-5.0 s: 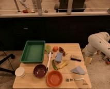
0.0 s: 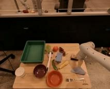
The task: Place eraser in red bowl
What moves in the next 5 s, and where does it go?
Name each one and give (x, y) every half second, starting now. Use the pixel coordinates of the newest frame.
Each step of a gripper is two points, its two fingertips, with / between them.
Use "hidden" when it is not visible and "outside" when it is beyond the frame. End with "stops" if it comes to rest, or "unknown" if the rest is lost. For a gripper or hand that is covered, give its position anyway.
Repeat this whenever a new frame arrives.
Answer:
black and beige eraser: (76, 58) (76, 58) (76, 58) (76, 58) (76, 58) (76, 57) (76, 57) (77, 56) (77, 56) stops
robot's right gripper: (78, 67)/(76, 56) (78, 65)/(77, 54) (78, 64)/(78, 54) (78, 63)/(78, 53) (78, 62)/(77, 53) (77, 63)/(77, 54) (77, 63)/(76, 55) (76, 60)/(76, 57) (77, 58)/(77, 57) (78, 57)/(78, 56) (77, 56)/(77, 56)

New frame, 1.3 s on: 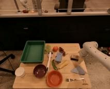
black and beige eraser: (76, 58) (76, 58) (76, 57) (76, 57) (77, 57) (77, 56) (77, 56) (77, 56) (76, 56) (74, 58) (72, 59)
robot's right gripper: (78, 63)/(78, 54) (78, 62)/(77, 53) (77, 62)/(77, 53) (77, 63)/(77, 54) (77, 61)/(76, 56) (77, 58)/(77, 58) (77, 57)/(77, 57) (78, 57)/(78, 56) (77, 57)/(77, 56) (75, 57)/(75, 57) (74, 58)/(74, 58)

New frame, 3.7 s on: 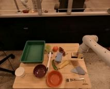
black and beige eraser: (77, 55) (75, 57) (73, 58) (72, 60) (70, 61) (68, 63) (66, 64) (65, 66) (63, 67) (61, 68) (59, 70)
robot's right gripper: (77, 56)/(77, 56) (76, 57)/(76, 56) (75, 58)/(75, 57) (74, 59)/(73, 58) (73, 60)/(72, 59) (71, 61)/(71, 61) (69, 63)/(69, 63) (67, 65)/(67, 65) (65, 67)/(65, 66) (63, 69)/(62, 68) (60, 70)/(60, 69)

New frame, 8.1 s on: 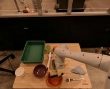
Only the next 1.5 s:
black and beige eraser: (57, 73) (56, 75) (56, 76) (55, 76)
robot's right gripper: (58, 75)/(56, 72) (56, 75)/(56, 74) (57, 75)/(57, 74) (56, 75)/(56, 75)

